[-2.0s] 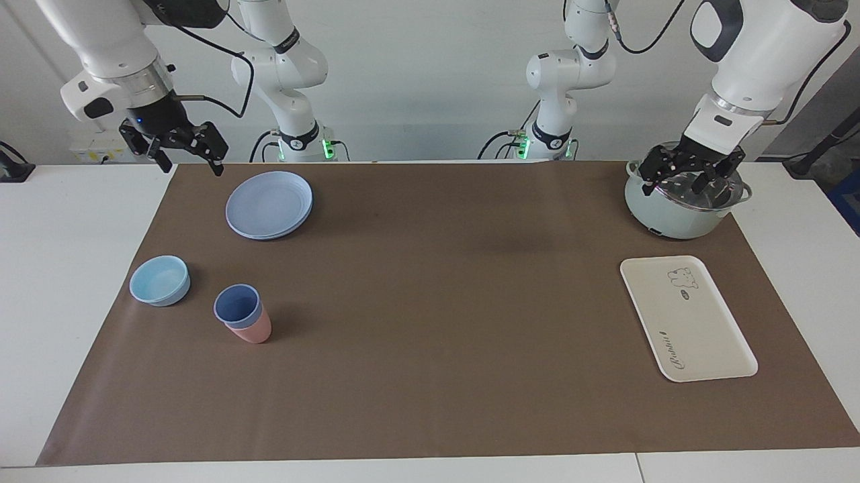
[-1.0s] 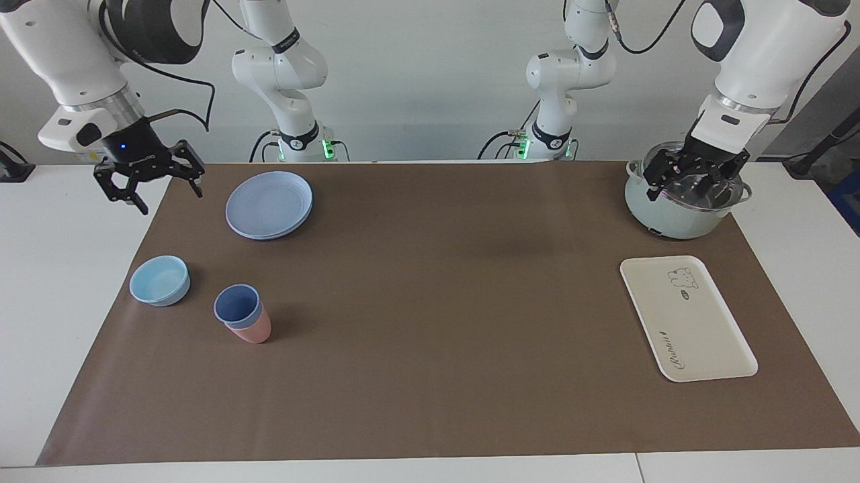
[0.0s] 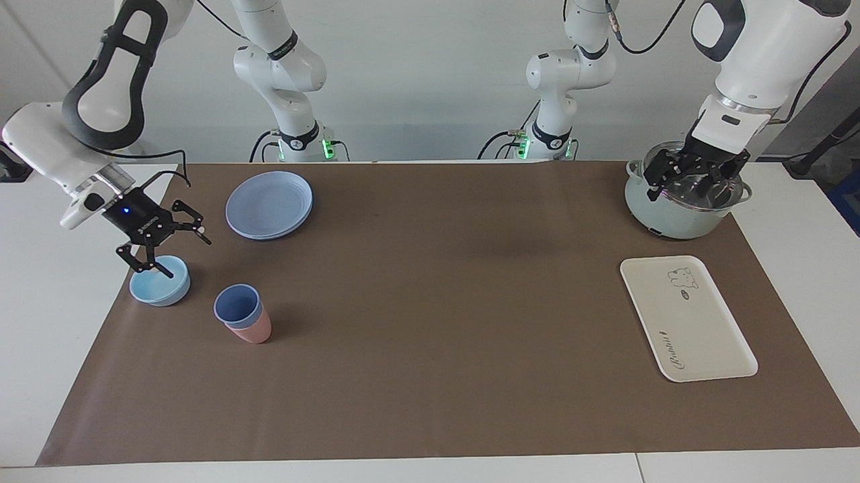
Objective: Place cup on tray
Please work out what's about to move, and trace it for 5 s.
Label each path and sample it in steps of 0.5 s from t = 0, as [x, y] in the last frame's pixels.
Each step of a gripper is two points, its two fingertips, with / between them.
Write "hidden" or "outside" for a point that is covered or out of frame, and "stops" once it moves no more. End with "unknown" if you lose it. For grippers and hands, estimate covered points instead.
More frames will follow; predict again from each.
blue cup: [241, 311] [241, 311] [241, 311] [241, 311] [241, 311] [241, 311] [242, 312] [235, 312] [248, 277] [318, 259] [358, 247]
pink cup: [246, 319] [246, 319] [246, 319] [246, 319] [246, 319] [246, 319] [247, 319] [240, 318] [248, 277] [313, 257] [346, 245]
robot's left gripper: [654, 197]/[699, 193] [654, 197]/[699, 193] [654, 197]/[699, 193] [653, 197]/[699, 193] [653, 197]/[699, 193] [654, 197]/[699, 193] [652, 197]/[697, 194] [639, 196]/[684, 195] [579, 192]/[618, 197] [486, 216]/[515, 217] [425, 241]/[447, 236]
robot's right gripper: [175, 277]/[210, 246] [198, 310]/[229, 278] [213, 324]/[244, 292] [229, 331]/[259, 299] [232, 336]/[263, 304] [237, 337]/[267, 305] [241, 337]/[268, 309] [231, 339]/[261, 311] [235, 302]/[271, 275] [304, 279]/[341, 258] [334, 263]/[366, 246]

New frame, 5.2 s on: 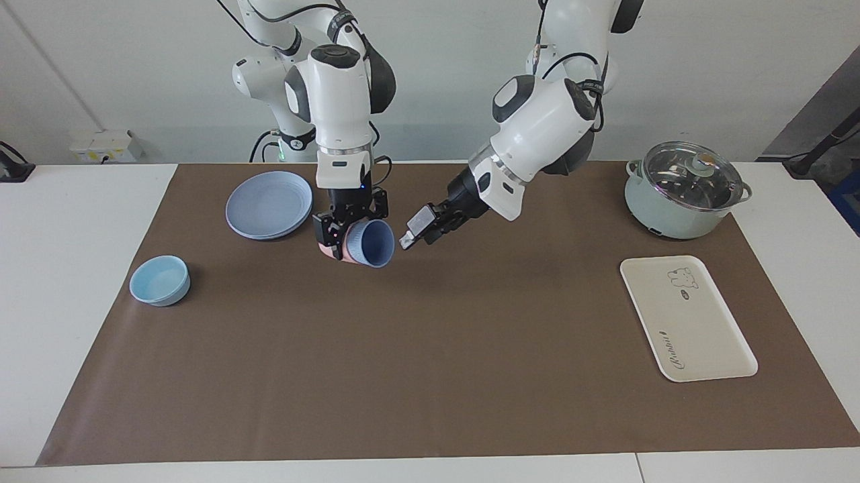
blue cup: [364, 243] [365, 239] [366, 237] [387, 249] [476, 293] [621, 323] [681, 318] [710, 306] stops
pink cup: [348, 241] [348, 239] [348, 239] [349, 240] [345, 245] [311, 265] [278, 294] [250, 323] [243, 329] stops
robot's left gripper: [406, 245]/[427, 240] [387, 244]/[407, 240] [383, 238]/[386, 237] [391, 241]/[393, 240] [492, 289]/[493, 289] [644, 324]/[646, 323] [718, 311]/[721, 311] [727, 303]/[729, 303] [728, 308]/[730, 307] [726, 309]/[749, 306] [732, 288]/[767, 286]
robot's right gripper: [340, 259]/[372, 242] [342, 256]/[373, 240] [343, 255]/[375, 239] [339, 257]/[371, 241] [339, 259]/[370, 243] [302, 284]/[340, 263] [239, 319]/[276, 291] [241, 346]/[274, 318] stops

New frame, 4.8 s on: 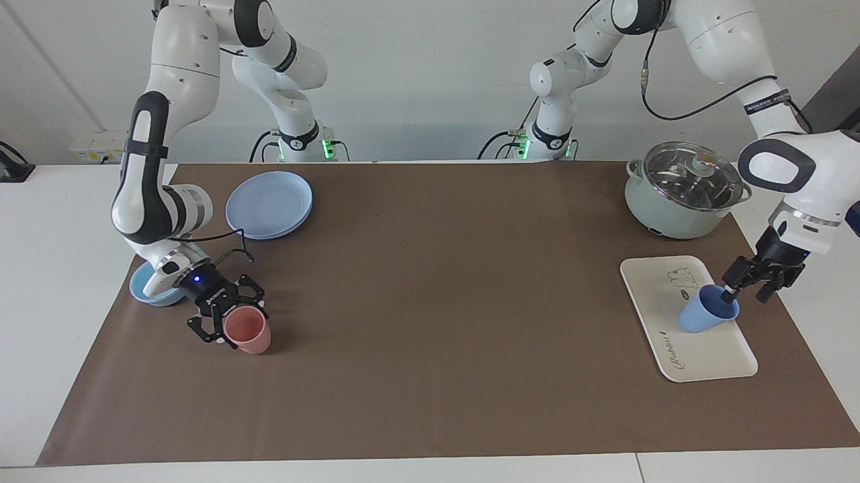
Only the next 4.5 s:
robot's left gripper: [729, 300]/[762, 299] [707, 275]/[744, 271] [669, 220]/[715, 218] [634, 169]/[681, 168] [636, 177]/[682, 177] [638, 170]/[683, 170] [638, 169]/[683, 169] [641, 172]/[686, 173] stops
robot's right gripper: [239, 348]/[269, 321] [235, 348]/[268, 316] [214, 326]/[252, 293] [195, 298]/[240, 270] [164, 223]/[213, 216] [146, 178]/[197, 180] [152, 174]/[202, 177] [160, 164]/[211, 165] stops

